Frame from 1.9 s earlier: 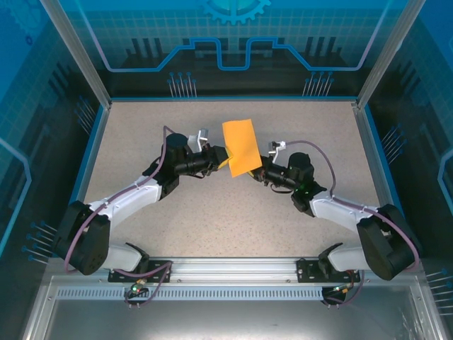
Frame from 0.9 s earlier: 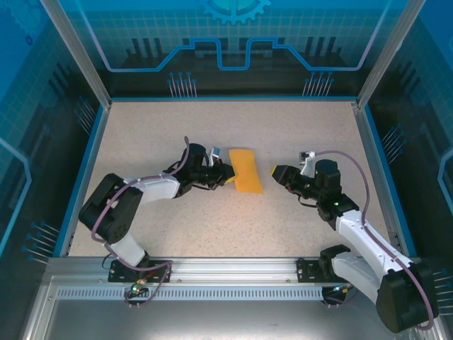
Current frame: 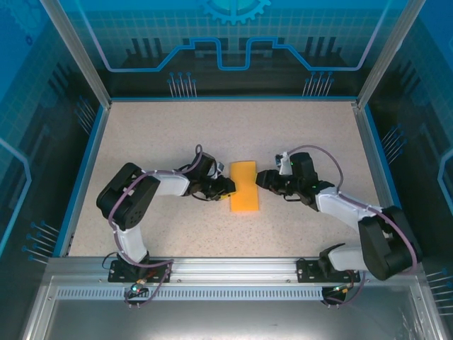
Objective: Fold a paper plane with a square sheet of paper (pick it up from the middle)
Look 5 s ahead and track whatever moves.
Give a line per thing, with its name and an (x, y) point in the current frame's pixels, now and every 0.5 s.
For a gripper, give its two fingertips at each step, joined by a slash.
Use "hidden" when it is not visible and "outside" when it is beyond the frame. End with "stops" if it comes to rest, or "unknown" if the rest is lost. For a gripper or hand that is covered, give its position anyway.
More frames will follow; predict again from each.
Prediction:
robot's left gripper: (230, 194)/(235, 192) (221, 193)/(230, 190) (232, 195)/(238, 193) (232, 203)/(237, 202) (232, 203)/(236, 202) (234, 198)/(239, 197) (235, 193)/(240, 192) (234, 191)/(239, 191) stops
robot's right gripper: (255, 179)/(261, 182) (239, 179)/(244, 181) (239, 182)/(243, 183) (239, 183)/(243, 185) (248, 180)/(255, 182) (256, 201)/(264, 203) (252, 203)/(258, 205) (252, 206)/(259, 208) (249, 206)/(255, 208) (248, 203)/(251, 204) (245, 197)/(247, 198)

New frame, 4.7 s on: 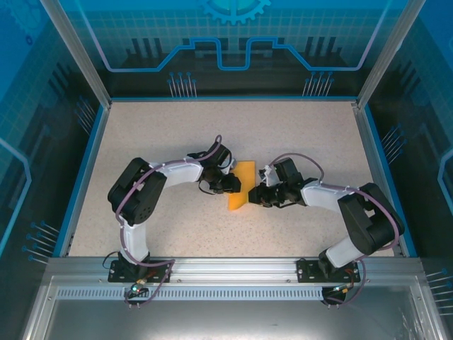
robot's left gripper: (232, 192)/(238, 191) (230, 190)/(237, 190) (231, 202)/(238, 204) (236, 202)/(242, 204) (236, 202)/(239, 203) (238, 202)/(238, 202) (238, 200)/(238, 200) (237, 199)/(237, 199) (234, 198)/(235, 198) stops
robot's right gripper: (247, 200)/(250, 201) (244, 196)/(246, 197) (243, 196)/(245, 197) (242, 194)/(243, 195) (241, 194)/(242, 194) (240, 192)/(245, 194) (241, 169)/(247, 170) (241, 174)/(245, 175) stops

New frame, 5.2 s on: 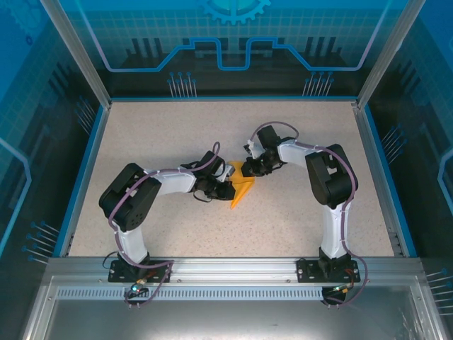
robot's left gripper: (232, 197)/(233, 197) (231, 198)/(233, 198) (231, 198)/(232, 198) (231, 198)/(233, 198) (232, 198)/(232, 198) (232, 198)/(232, 198) (232, 198)/(232, 198) (232, 198)/(232, 198) (231, 197)/(232, 197) (227, 186)/(232, 187) (237, 195)/(239, 196)
robot's right gripper: (243, 176)/(245, 176) (243, 176)/(245, 176) (243, 176)/(245, 176) (242, 174)/(246, 174) (244, 176)/(247, 176) (242, 182)/(245, 182) (243, 187)/(246, 187) stops

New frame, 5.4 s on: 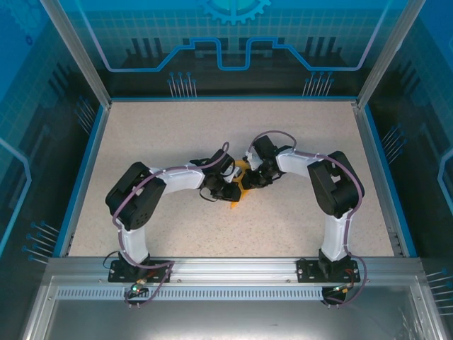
robot's left gripper: (235, 199)/(238, 200) (235, 200)/(237, 201) (235, 200)/(237, 201) (235, 200)/(237, 201) (235, 200)/(237, 201) (236, 200)/(237, 200) (237, 199)/(238, 199) (233, 200)/(236, 201) (242, 182)/(244, 183) (248, 197)/(249, 197) (247, 200)/(248, 200)
robot's right gripper: (244, 189)/(247, 188) (244, 188)/(247, 188) (245, 194)/(247, 194) (241, 192)/(243, 193) (243, 194)/(244, 194) (245, 192)/(246, 193) (256, 185)/(257, 186) (257, 185)/(259, 185) stops

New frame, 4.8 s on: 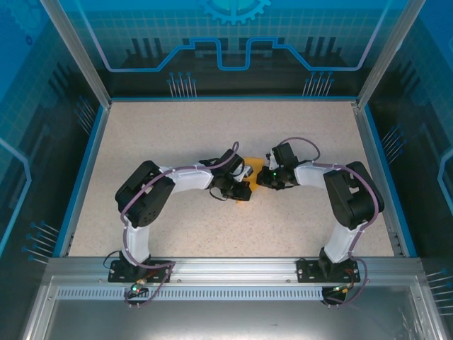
robot's left gripper: (248, 199)/(249, 199) (247, 200)/(247, 200) (241, 204)/(242, 204) (244, 197)/(244, 197) (248, 194)/(249, 194) (242, 190)/(243, 190) (242, 190)/(243, 190) (242, 190)/(243, 190) (242, 190)/(243, 190) (243, 184)/(246, 184) (241, 182)/(243, 182)

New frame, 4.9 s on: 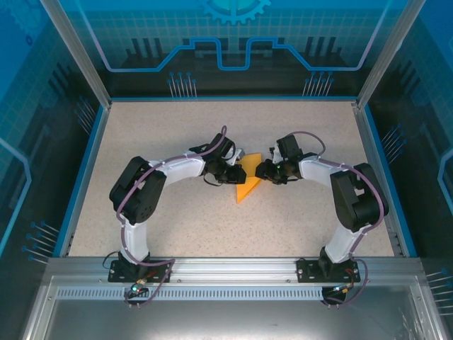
robot's right gripper: (257, 175)/(263, 178) (252, 174)/(257, 177) (254, 178)/(255, 179) (257, 182)/(258, 182) (257, 181)/(258, 181) (255, 181)/(257, 182) (251, 183)/(254, 184) (252, 185)/(253, 185) (251, 184)/(252, 184) stops

